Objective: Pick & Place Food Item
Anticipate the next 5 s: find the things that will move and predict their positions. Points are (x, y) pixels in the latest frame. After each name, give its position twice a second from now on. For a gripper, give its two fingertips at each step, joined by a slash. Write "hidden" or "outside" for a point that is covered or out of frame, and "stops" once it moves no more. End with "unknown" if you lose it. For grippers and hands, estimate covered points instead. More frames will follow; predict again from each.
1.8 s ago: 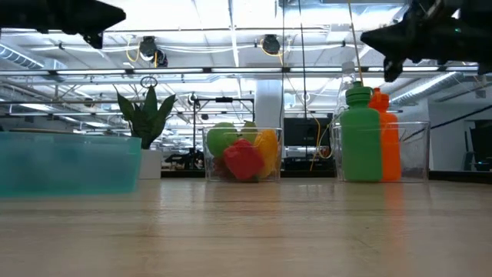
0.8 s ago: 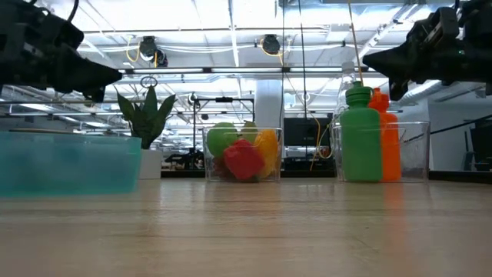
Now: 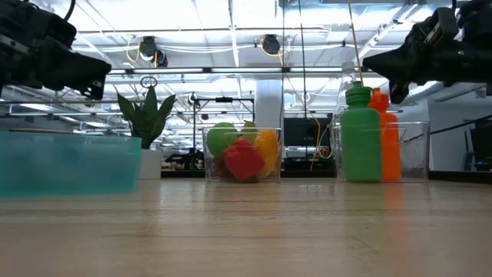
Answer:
left gripper: (111, 67)/(99, 99) (112, 72)/(95, 104) (114, 73)/(91, 105) stops
right gripper: (363, 62)/(395, 103) (367, 52)/(395, 95) (364, 65)/(399, 104) (366, 58)/(397, 99) (368, 52)/(395, 95) stops

